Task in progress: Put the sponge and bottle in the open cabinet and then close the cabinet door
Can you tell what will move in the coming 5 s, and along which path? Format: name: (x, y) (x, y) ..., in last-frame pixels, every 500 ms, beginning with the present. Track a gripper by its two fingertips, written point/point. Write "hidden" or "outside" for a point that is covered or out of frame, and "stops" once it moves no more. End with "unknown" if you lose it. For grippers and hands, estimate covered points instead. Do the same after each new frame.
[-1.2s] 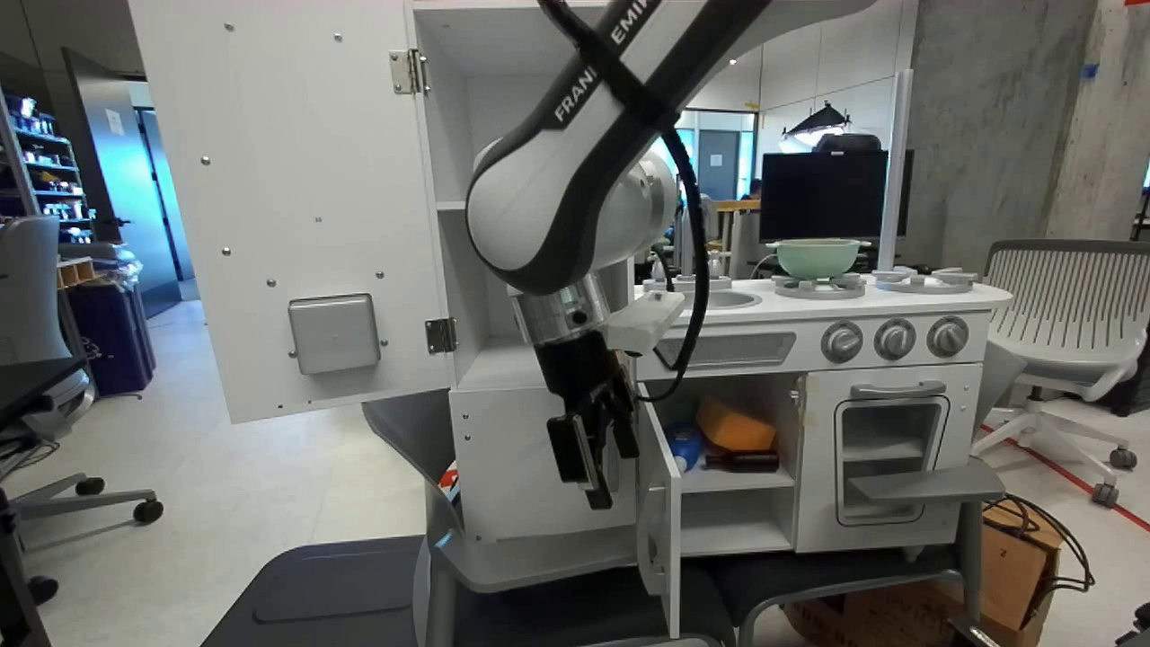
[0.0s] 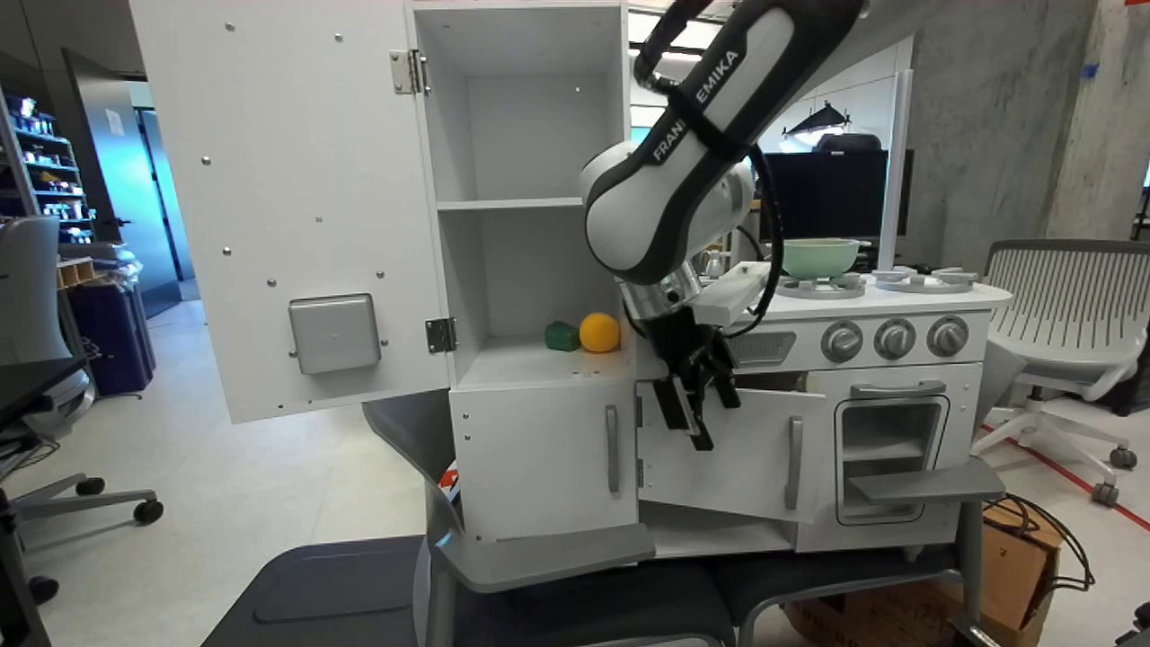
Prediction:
gripper: (734, 406)/(709, 447) (802, 407)/(771, 454) (862, 437)/(818, 483) (847, 414)/(792, 446) (842, 415)/(784, 445) (800, 394)/(746, 431) (817, 405)/(769, 457) (918, 350)/(875, 395) (1013, 151)/(981, 150) outside outside

